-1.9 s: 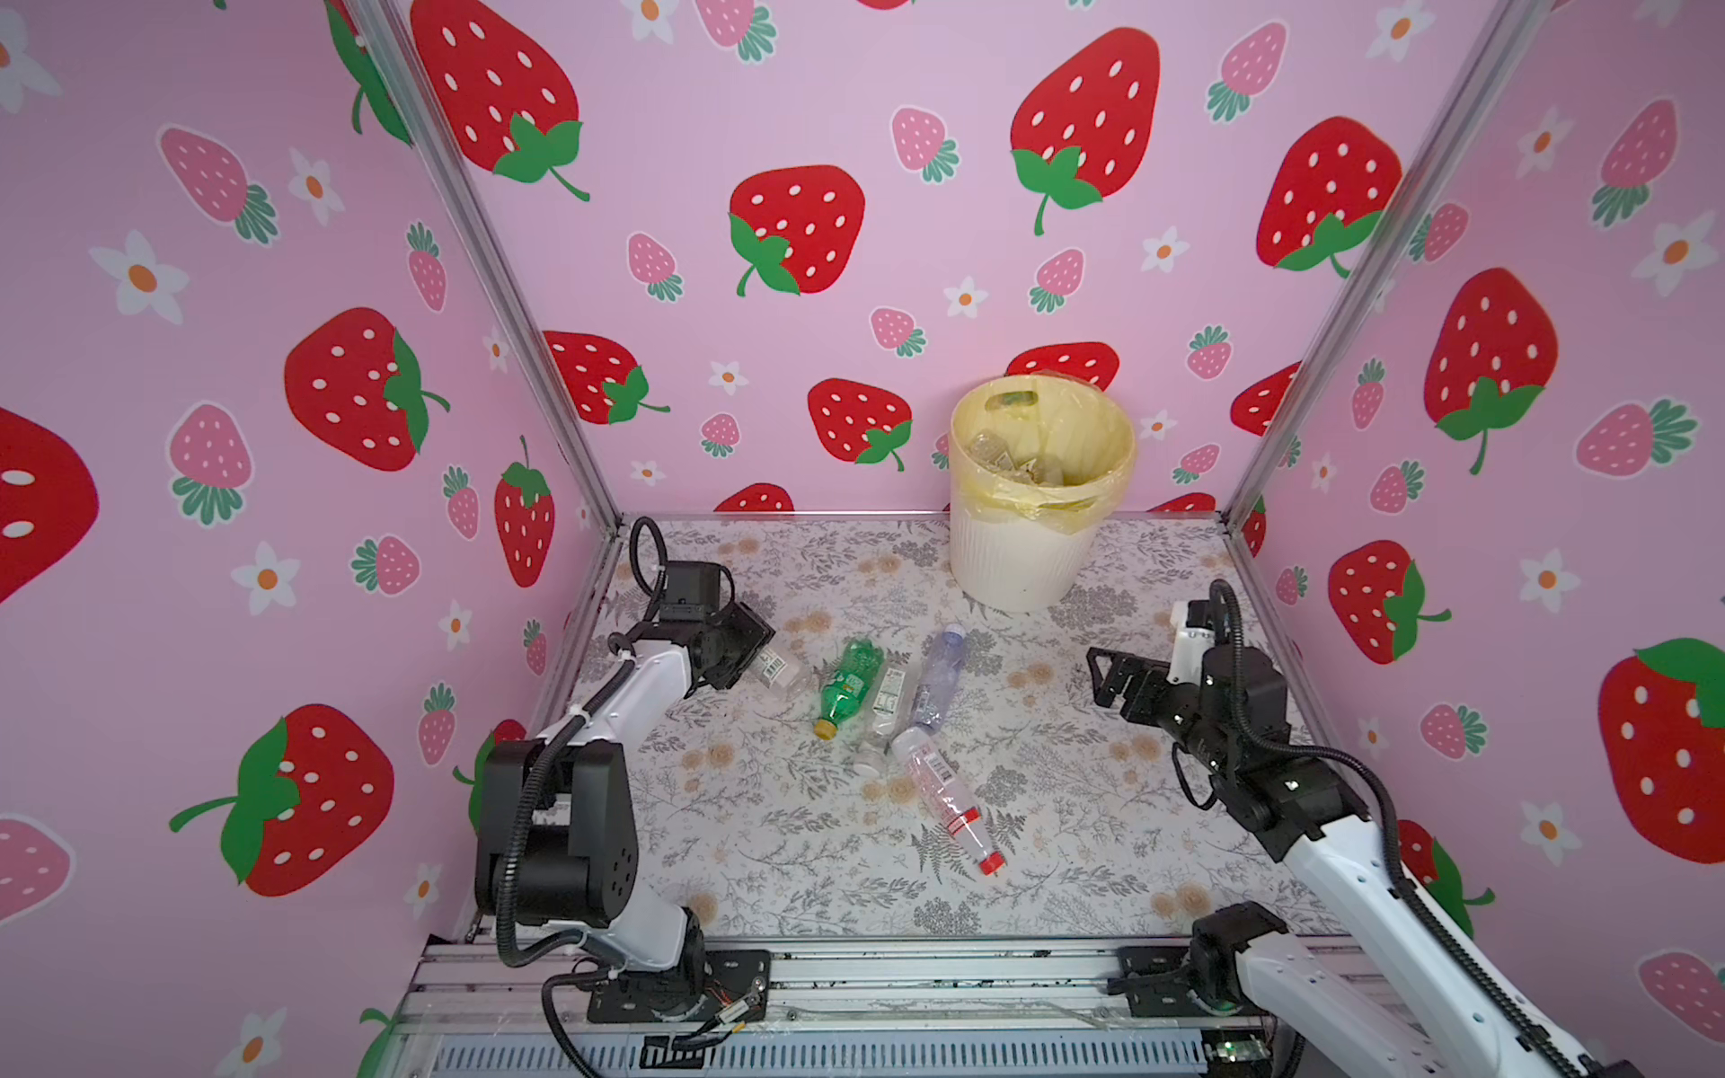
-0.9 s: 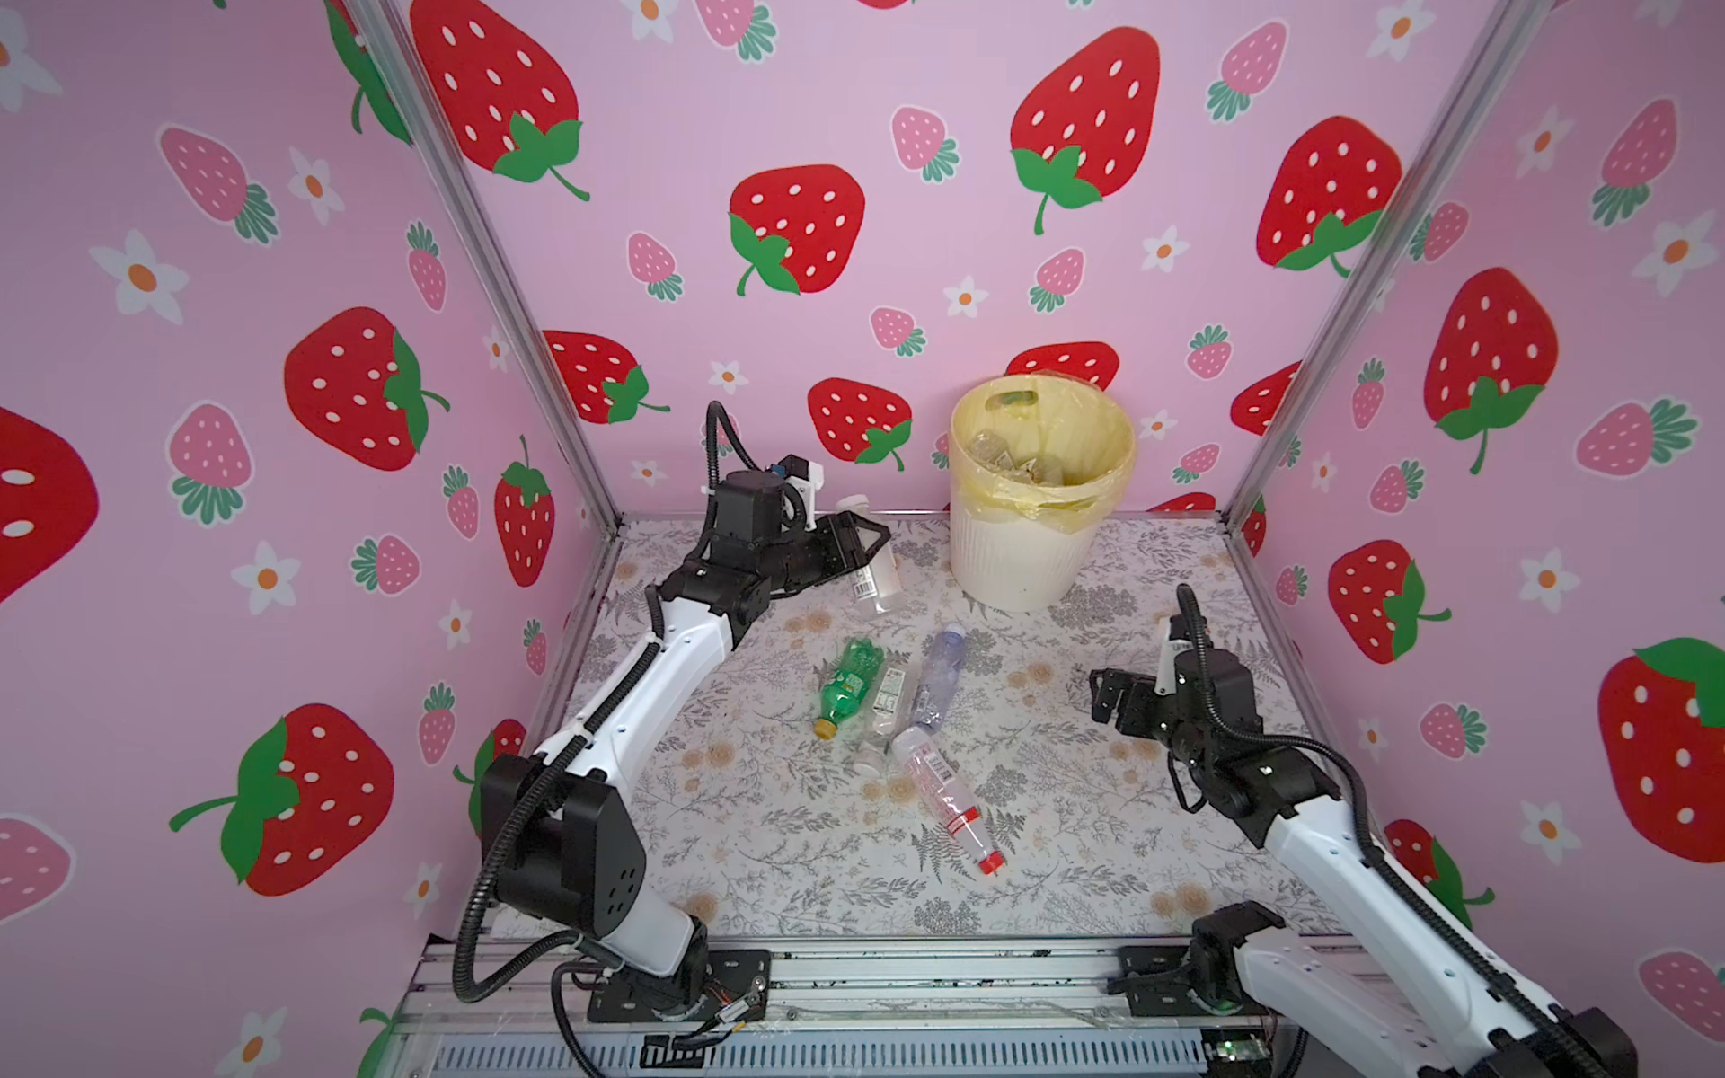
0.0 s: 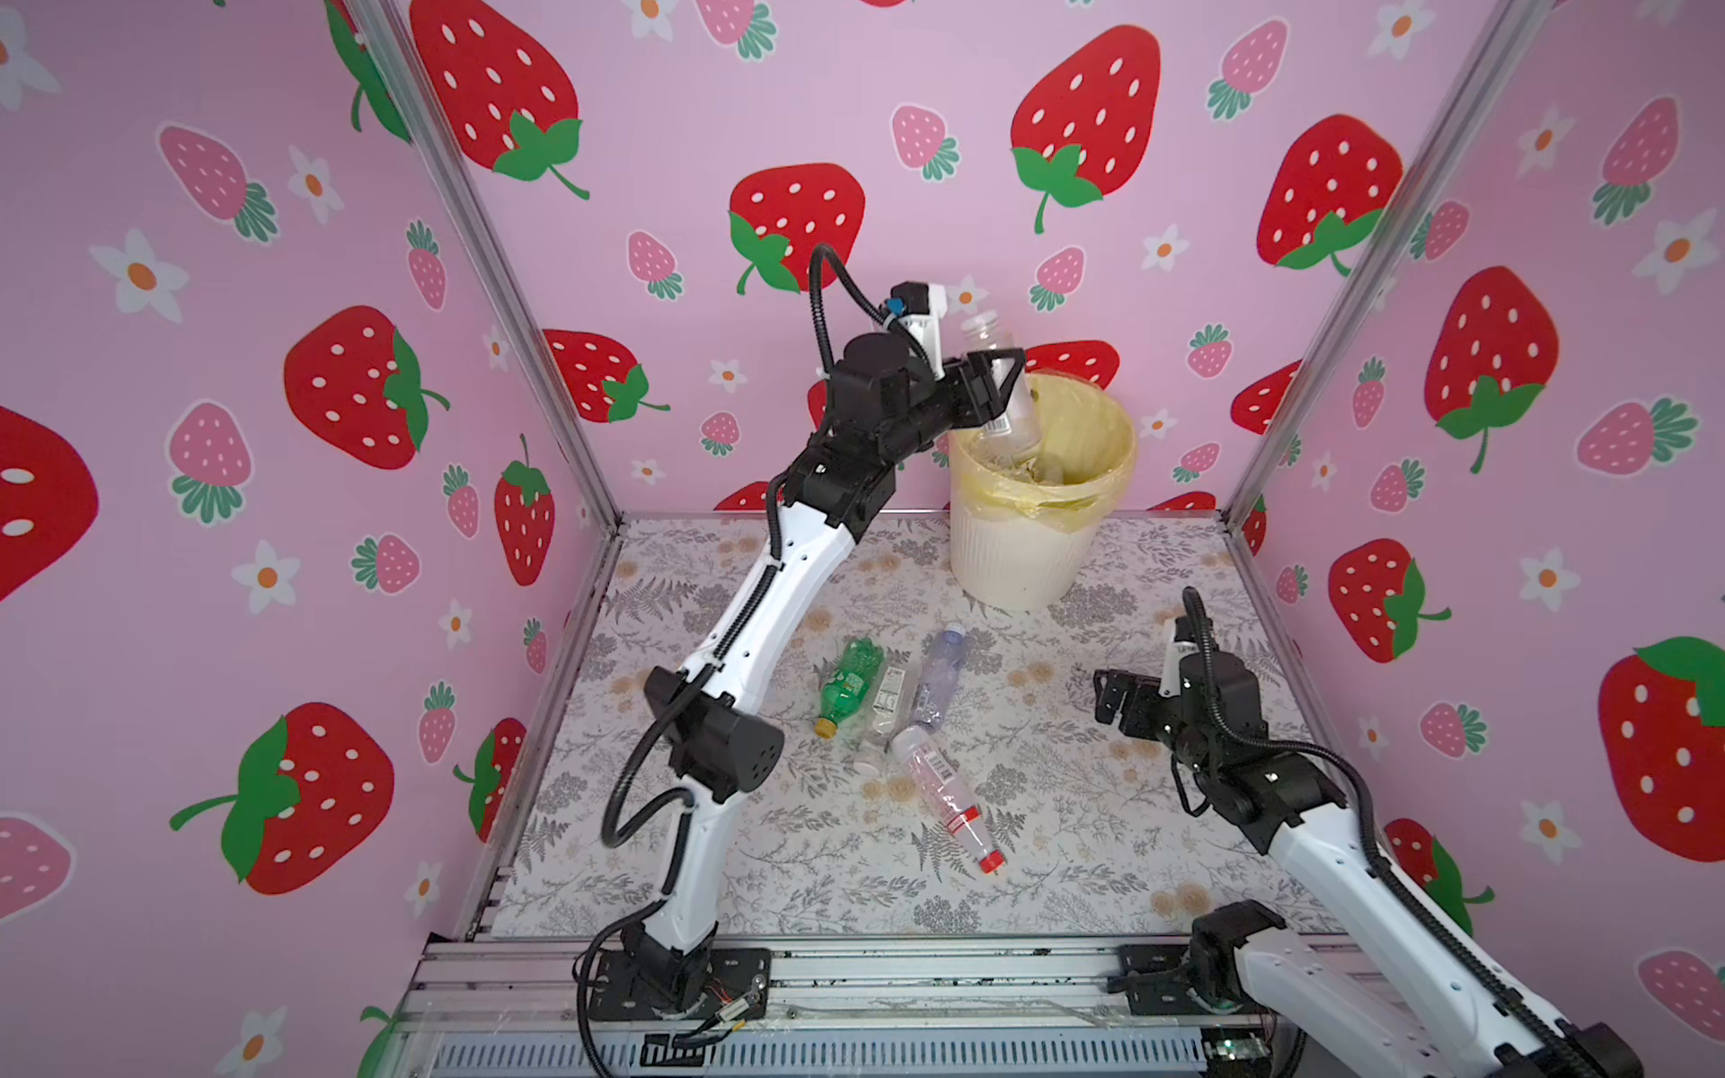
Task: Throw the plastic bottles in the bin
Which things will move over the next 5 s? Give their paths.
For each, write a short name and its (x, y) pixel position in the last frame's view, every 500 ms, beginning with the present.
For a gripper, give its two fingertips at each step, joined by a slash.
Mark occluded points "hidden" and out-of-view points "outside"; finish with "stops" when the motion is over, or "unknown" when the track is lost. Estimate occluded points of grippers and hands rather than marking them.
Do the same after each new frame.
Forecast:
clear plastic bottle: (1000, 399) (1020, 459) stops
robot's left gripper: (983, 366)/(1020, 362) (947, 410)/(1000, 392) (915, 403)/(975, 388) (826, 499)/(881, 481) (746, 538)/(805, 519) (708, 581)/(767, 557) (690, 592)/(741, 559) stops
robot's right gripper: (1097, 672)/(1160, 687) (1104, 673)/(1166, 690) (1091, 678)/(1152, 693) (1062, 696)/(1119, 704) (1001, 742)/(1057, 733) (971, 800)/(1024, 777) (953, 855)/(996, 825) (948, 846)/(976, 827) (953, 840)/(977, 824) stops

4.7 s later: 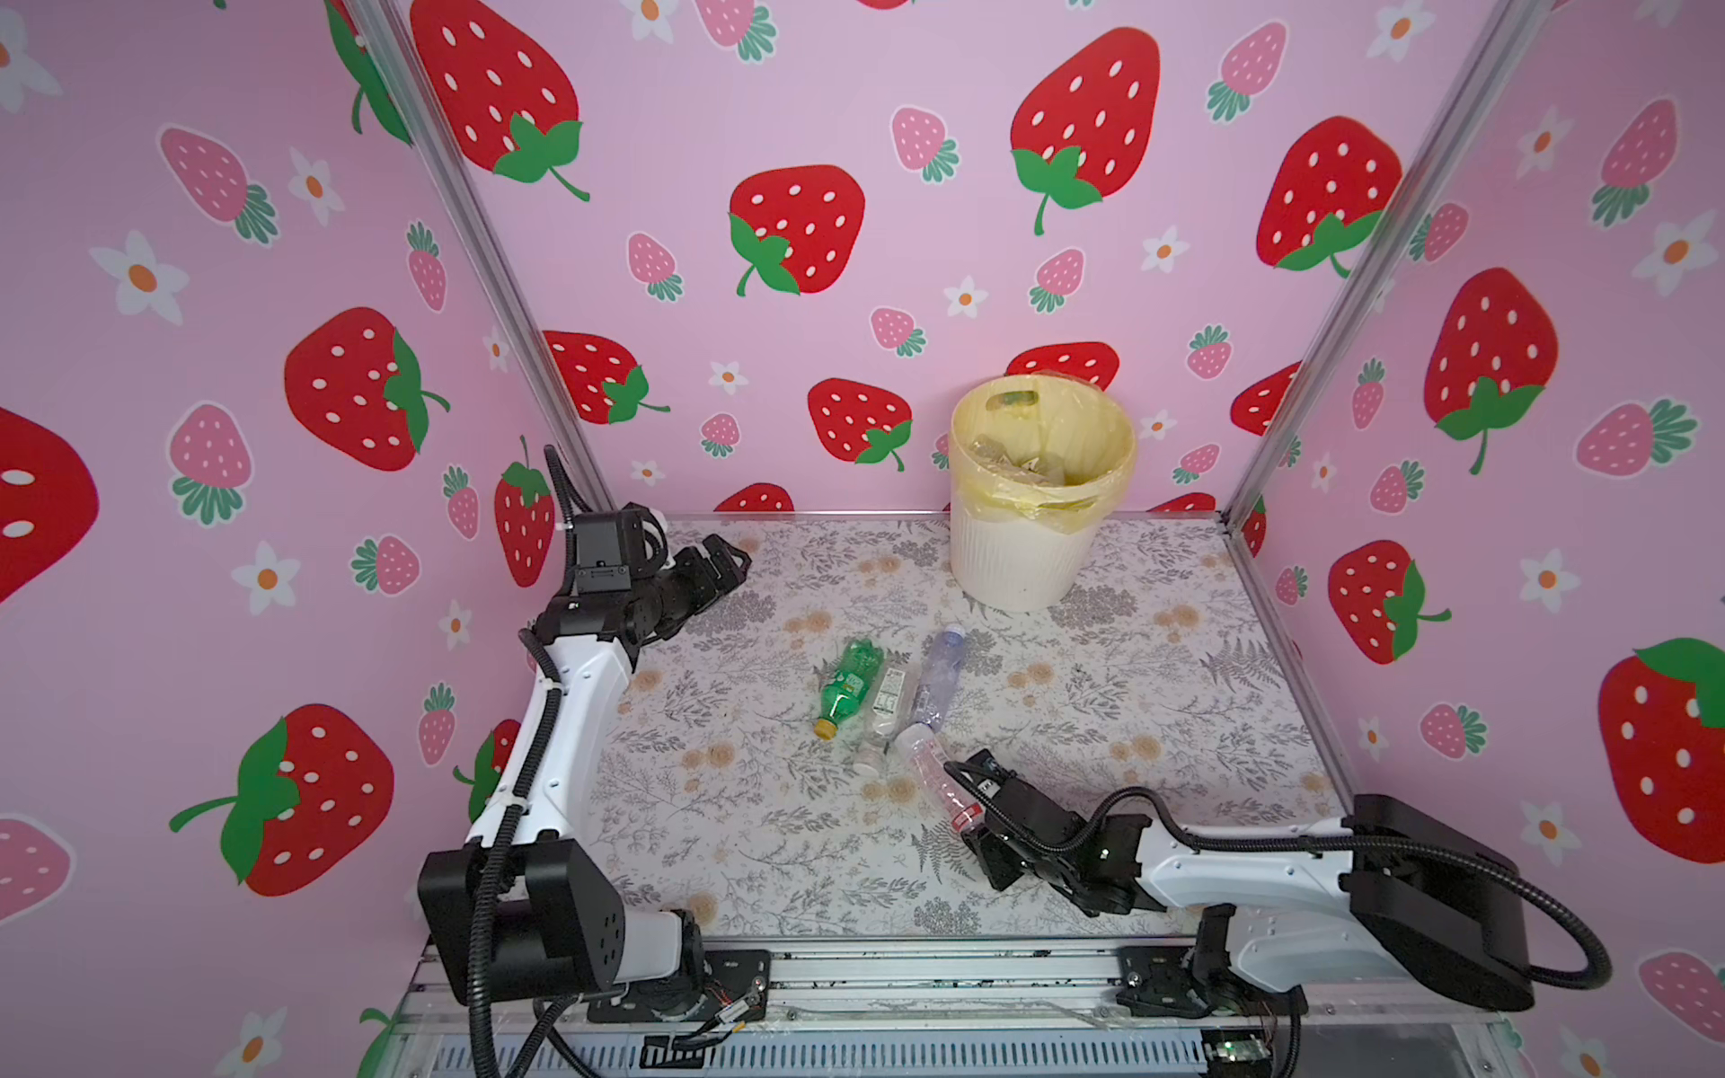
red-capped bottle: (946, 790) (954, 763) (1002, 646) (1073, 508) (1094, 465) (1105, 466) (1074, 437) (1077, 453) (1083, 469) stops
robot's left gripper: (694, 591)/(743, 556) (694, 591)/(743, 556) (695, 591)/(744, 556) (695, 592)/(743, 556) (693, 592)/(741, 556) (690, 592)/(737, 555) (690, 592)/(737, 555) (691, 592)/(737, 555) (691, 592)/(737, 555) (701, 595)/(747, 559) (768, 611)/(828, 601)
robot's right gripper: (957, 835)/(975, 823) (963, 817)/(981, 807) (1000, 713)/(1021, 709) (1064, 570)/(1089, 570) (1071, 516)/(1095, 516) (1085, 529)/(1110, 531) (1047, 375)/(1115, 388) (1089, 465)/(1161, 478) (1083, 533)/(1149, 547) (1076, 598)/(1138, 609) (1070, 651)/(1129, 658)

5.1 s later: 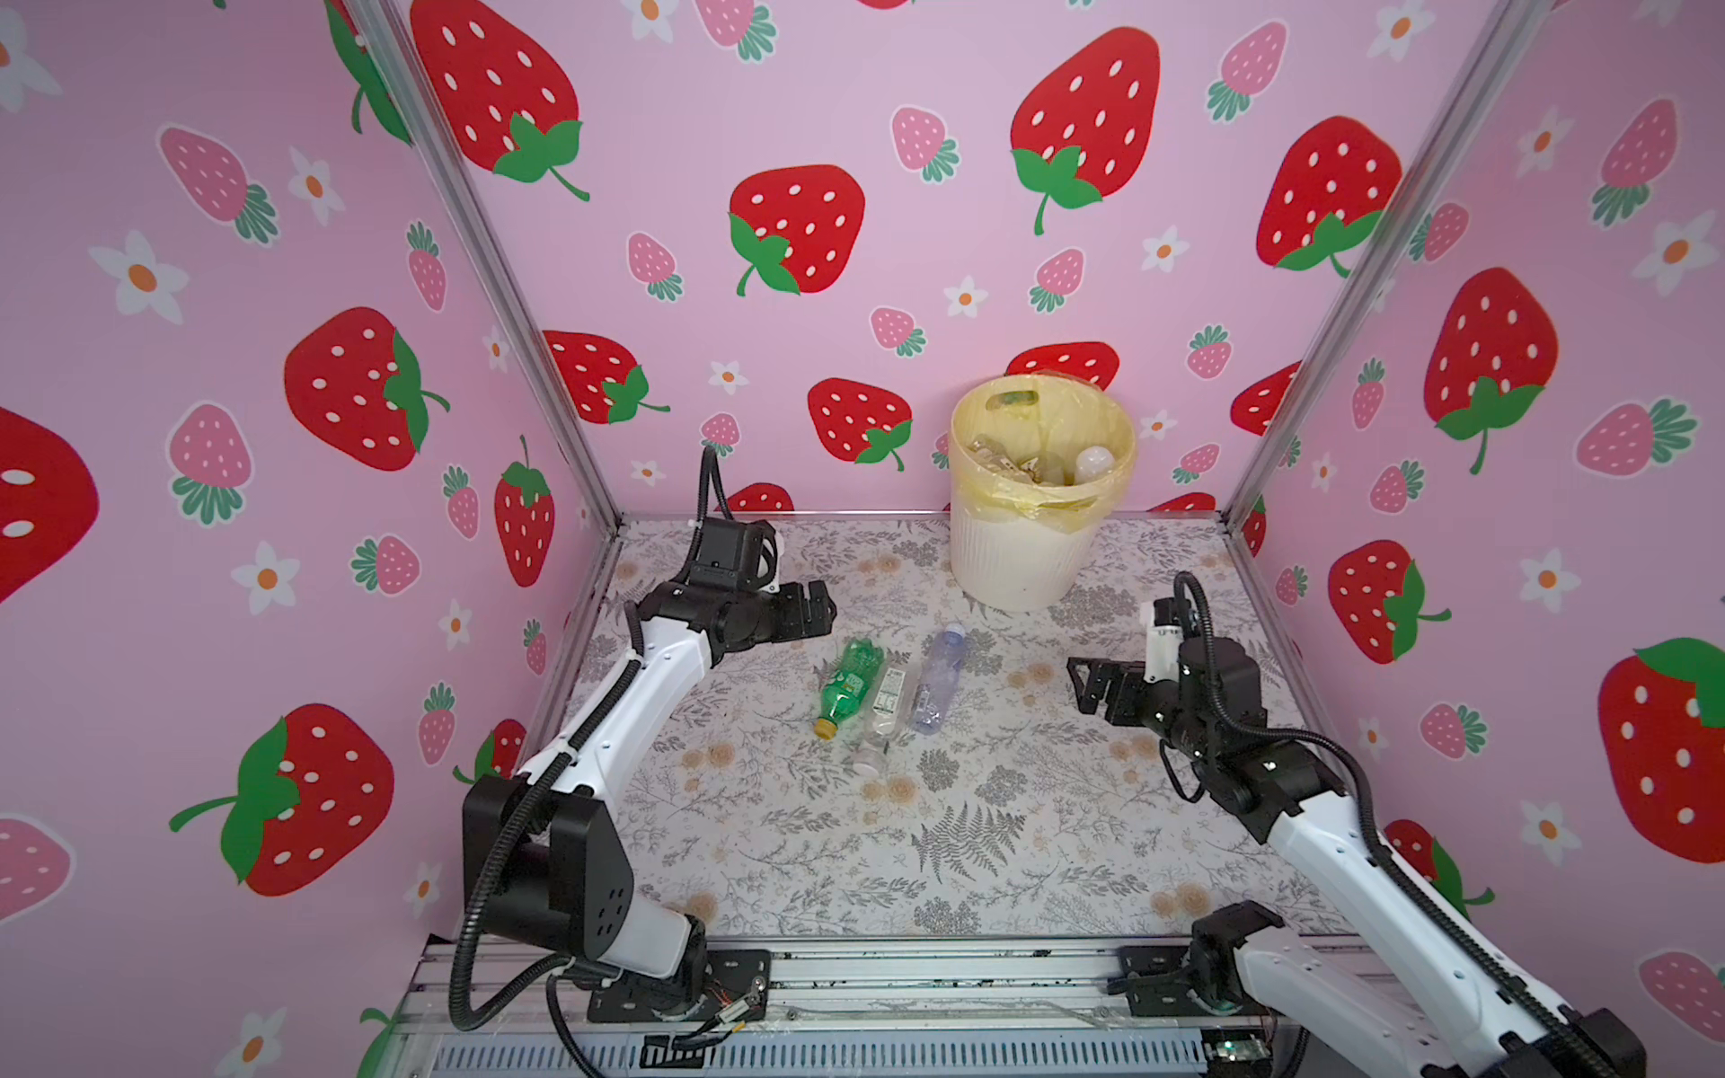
green bottle: (849, 685) (849, 685) (848, 684) (845, 680) (849, 673) (852, 657) (865, 613) (879, 570) (882, 546) (893, 527) (921, 504)
robot's left gripper: (771, 615)/(832, 606) (797, 655)/(854, 651) (810, 680)/(858, 680) (814, 686)/(856, 686) (822, 677)/(857, 677) (823, 660)/(858, 658) (841, 620)/(876, 616) (867, 573)/(900, 571) (856, 569)/(888, 571) (878, 542)/(909, 541) (912, 489)/(947, 489)

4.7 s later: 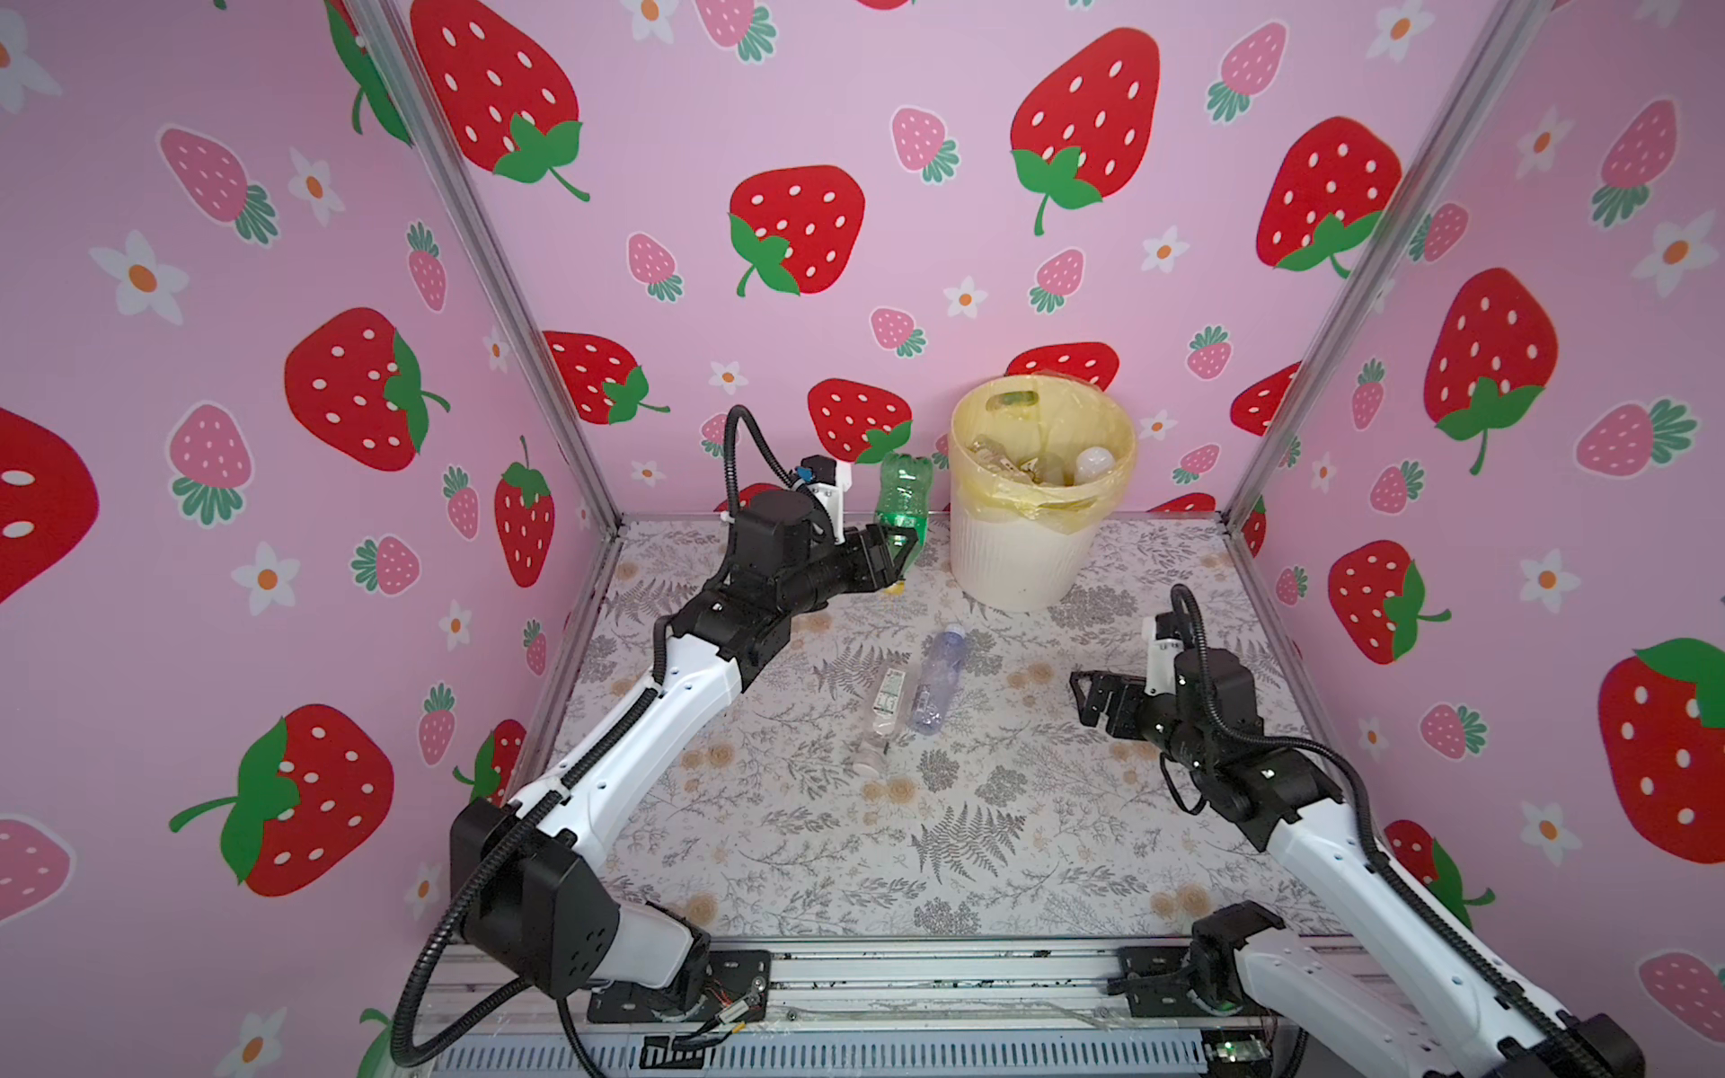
green bottle: (900, 517) (935, 495) (969, 473) (972, 464) (1025, 412) (1037, 447) stops
robot's left gripper: (881, 536)/(914, 534) (929, 482)/(963, 481) (955, 482)/(988, 479) (946, 495)/(980, 490) (1012, 411)/(1056, 400) (987, 403)/(1040, 387) (950, 439)/(1010, 432) (861, 513)/(921, 503) (799, 566)/(858, 552) (765, 589)/(829, 578) (764, 586)/(827, 574)
robot's right gripper: (1073, 673)/(1130, 684) (1075, 674)/(1134, 686) (1078, 674)/(1138, 685) (1080, 673)/(1142, 685) (1073, 677)/(1133, 688) (1073, 676)/(1133, 687) (1066, 674)/(1124, 685) (1058, 676)/(1114, 690) (1021, 692)/(1076, 704) (970, 699)/(1025, 707) (939, 692)/(992, 701)

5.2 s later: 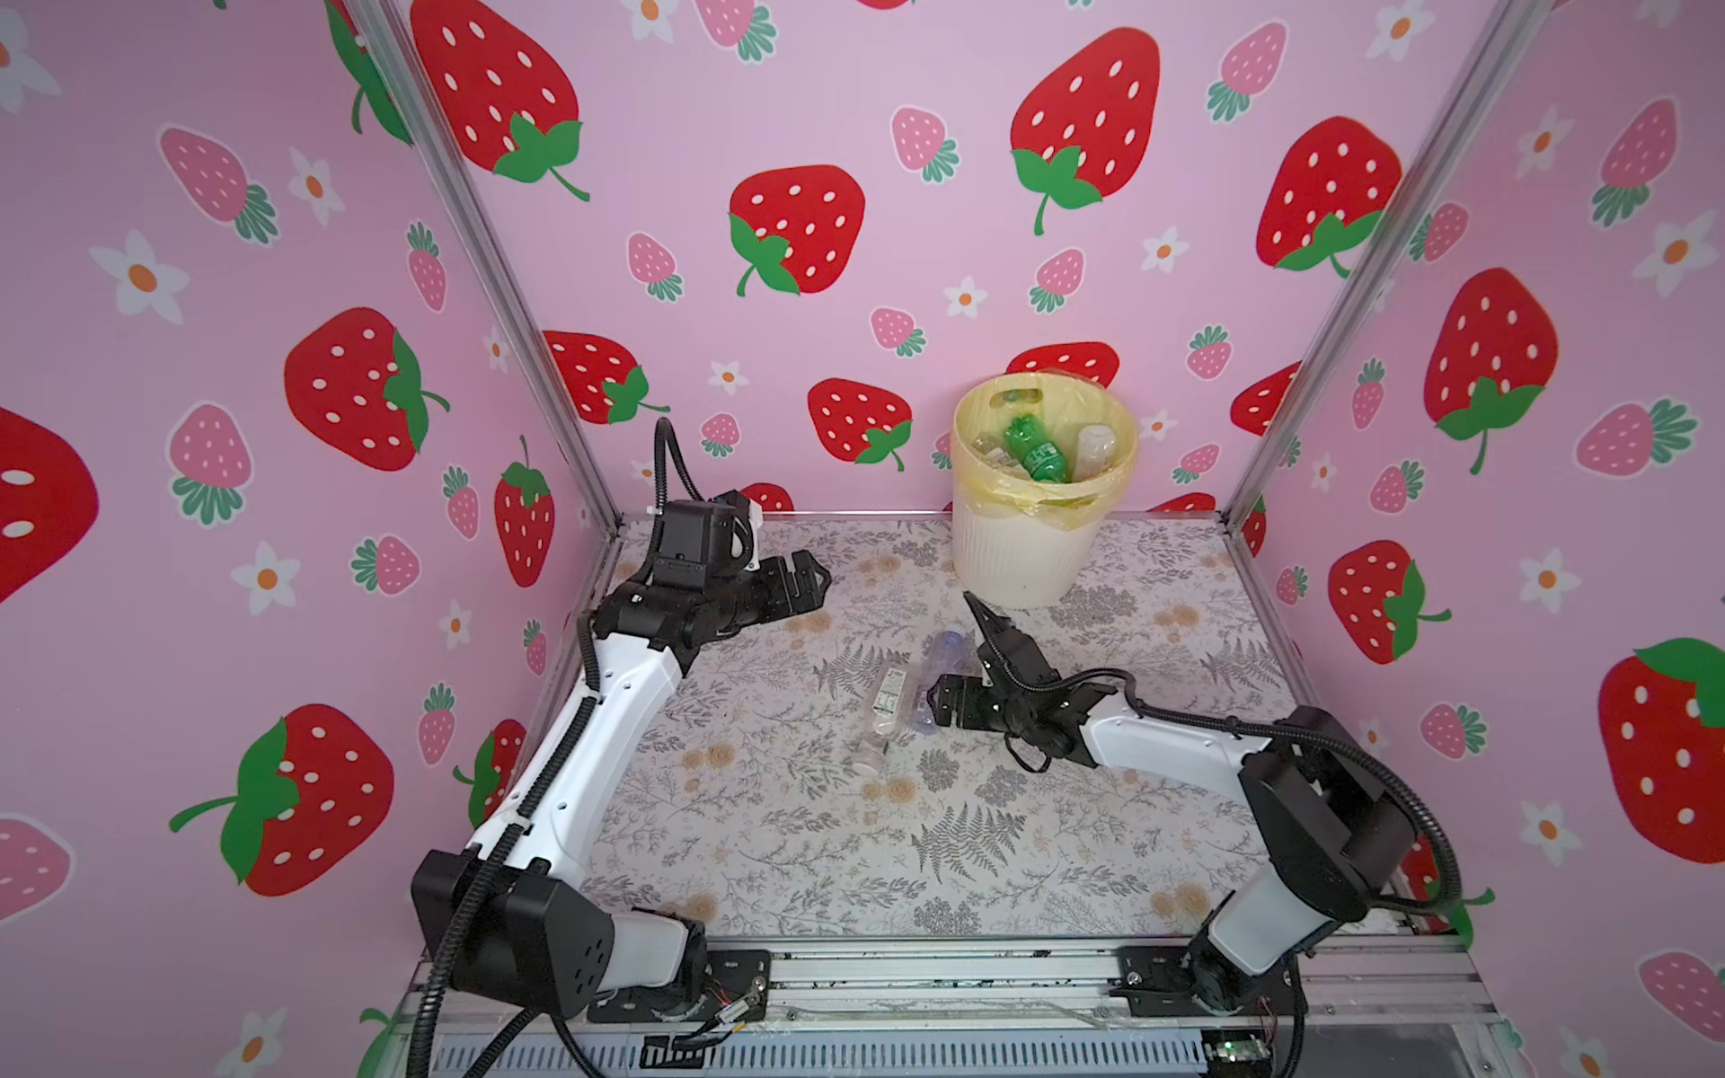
blue-tinted bottle: (938, 676) (938, 676) (938, 676) (934, 673) (933, 667) (933, 663) (935, 666) (939, 673) (945, 678) (962, 628) (1052, 551)
robot's right gripper: (926, 690)/(978, 699) (914, 692)/(962, 702) (910, 692)/(950, 701) (909, 689)/(943, 697) (915, 689)/(942, 696) (923, 680)/(948, 684) (934, 668)/(966, 672) (927, 699)/(976, 698) (930, 709)/(972, 707) (945, 677)/(974, 676) (1028, 594)/(1063, 596)

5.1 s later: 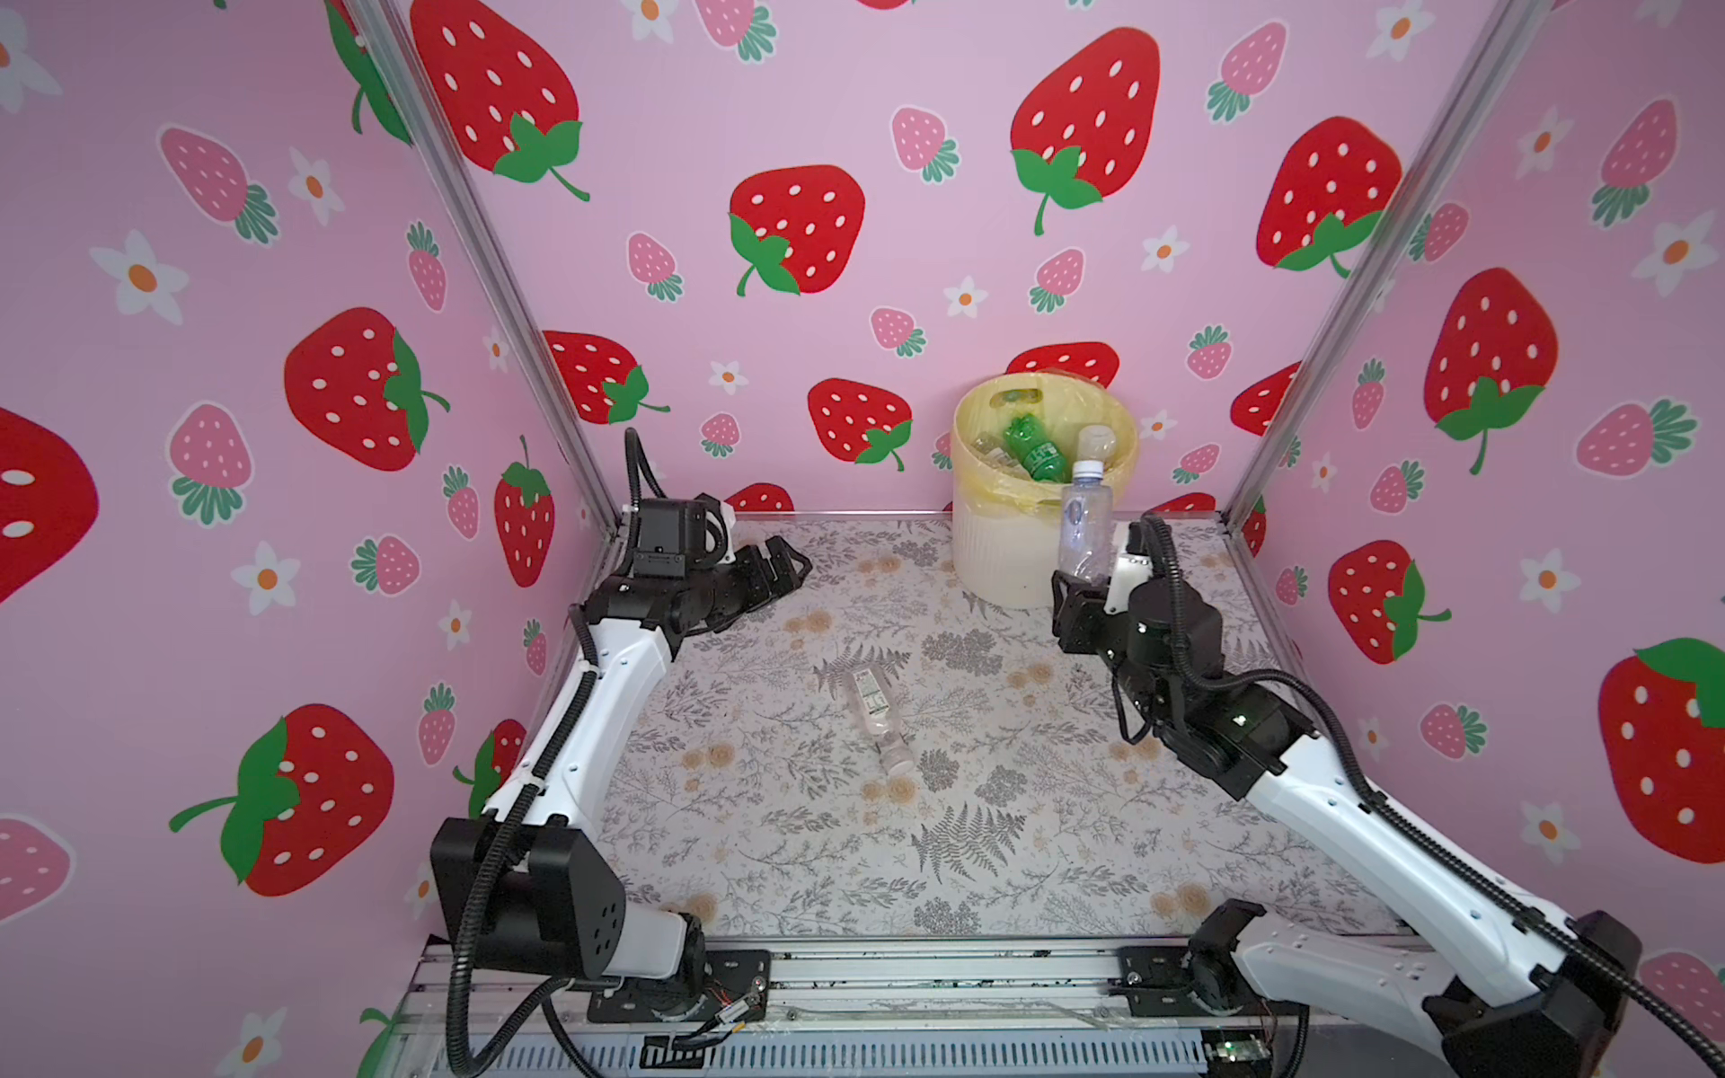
blue-tinted bottle: (1083, 528) (1111, 507) (1080, 434) (1061, 408) stops
robot's left gripper: (754, 589)/(806, 562) (755, 589)/(806, 562) (751, 592)/(802, 563) (749, 591)/(797, 560) (749, 592)/(797, 561) (755, 601)/(803, 570) (808, 636)/(864, 613) (840, 674)/(899, 659) (844, 695)/(904, 683) (845, 705)/(891, 695) (855, 695)/(890, 687)
robot's right gripper: (1056, 576)/(1092, 580) (1083, 554)/(1121, 561) (1060, 370)/(1124, 390) (1083, 471)/(1148, 487) (1095, 564)/(1159, 581) (1087, 611)/(1146, 629) (1084, 648)/(1142, 663) (1077, 666)/(1134, 680) stops

